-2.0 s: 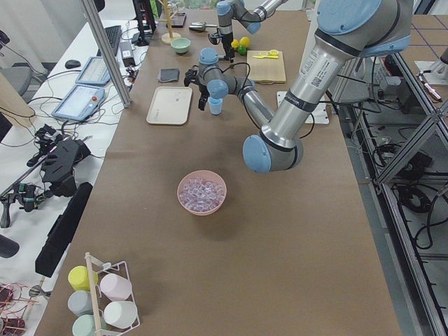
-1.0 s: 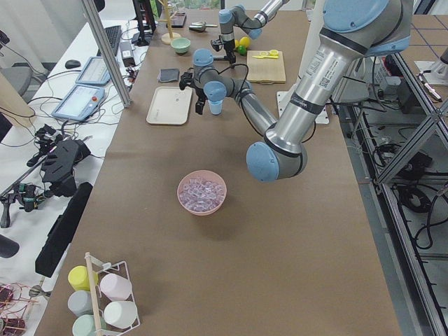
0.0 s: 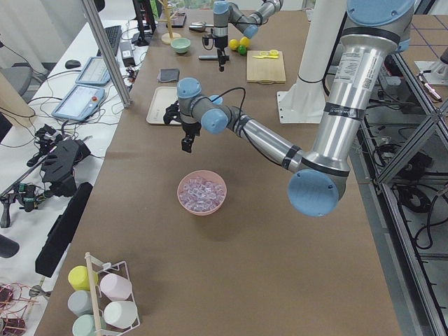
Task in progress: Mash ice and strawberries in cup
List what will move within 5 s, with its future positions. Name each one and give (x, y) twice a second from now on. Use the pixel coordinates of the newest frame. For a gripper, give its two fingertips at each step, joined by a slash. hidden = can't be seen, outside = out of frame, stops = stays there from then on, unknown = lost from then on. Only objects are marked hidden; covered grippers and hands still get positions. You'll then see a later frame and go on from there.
robot's left gripper: (189, 152)/(197, 137) (191, 181)/(200, 164) (193, 191)/(202, 173) (191, 192)/(200, 174) (191, 192)/(200, 175) (193, 196)/(202, 178) (192, 204)/(200, 185) (191, 218)/(198, 197) (189, 223)/(197, 201) stops
robot's right gripper: (222, 71)/(220, 69) (215, 80)/(214, 78) (212, 87)/(212, 84) (216, 93)/(216, 90) (215, 97)/(215, 94) (213, 97)/(213, 90) (205, 76)/(206, 69) (204, 57)/(205, 51) (205, 54)/(206, 47) (206, 58)/(207, 52) (207, 60)/(208, 55)

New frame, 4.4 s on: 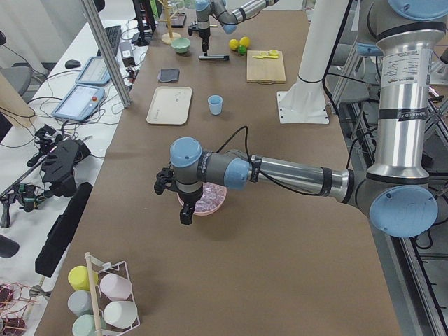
metal muddler with black tip: (214, 57) (212, 56) (211, 55) (210, 55) (211, 57) (213, 59) (213, 65) (211, 73) (210, 81) (208, 84) (206, 81)
robot's right gripper: (206, 57)/(207, 50) (207, 60)/(208, 54) (207, 60)/(208, 58) (201, 54)/(201, 52) (199, 44)/(197, 44) (206, 55)/(205, 54) (207, 59)/(205, 58) (202, 69)/(200, 68) (203, 77)/(201, 75) (203, 82)/(202, 81) (203, 84)/(202, 82)

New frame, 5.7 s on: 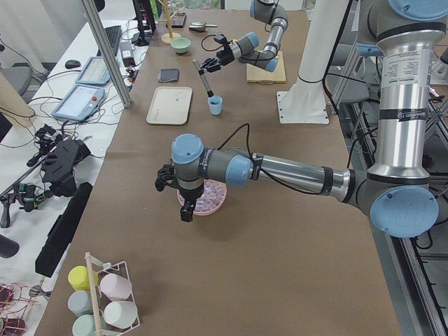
metal muddler with black tip: (203, 78) (204, 80) (205, 82) (204, 79) (198, 61) (196, 50) (203, 50) (209, 51) (215, 51) stops
robot's left gripper: (189, 219)/(198, 198) (189, 220)/(198, 198) (189, 220)/(198, 198) (188, 219)/(197, 197) (186, 218)/(195, 197) (184, 217)/(193, 196) (184, 214)/(192, 193) (183, 213)/(192, 192) (183, 213)/(192, 192) (184, 213)/(193, 192) (186, 219)/(194, 197)
robot's right gripper: (197, 73)/(196, 72) (202, 82)/(200, 80) (202, 84)/(200, 82) (192, 69)/(190, 67) (186, 51)/(185, 49) (190, 48)/(190, 46) (198, 51)/(199, 49) (207, 53)/(208, 51) (211, 53)/(211, 51) (211, 53)/(212, 47) (205, 38)/(206, 32)

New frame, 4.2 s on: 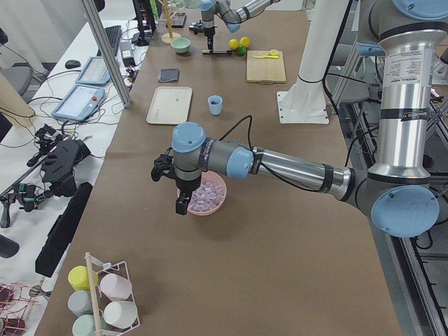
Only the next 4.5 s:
robot's left gripper: (183, 213)/(192, 192) (185, 215)/(194, 193) (186, 222)/(193, 199) (187, 221)/(194, 197) (190, 235)/(196, 211) (198, 245)/(203, 221) (203, 248)/(206, 223) (203, 247)/(207, 222) (200, 242)/(204, 218) (198, 242)/(201, 216)
robot's right gripper: (211, 53)/(212, 50) (208, 49)/(209, 42) (205, 28)/(207, 23) (213, 10)/(213, 5) (221, 1)/outside (225, 1)/outside (230, 3)/outside (233, 5)/outside (234, 5)/outside (230, 3)/outside

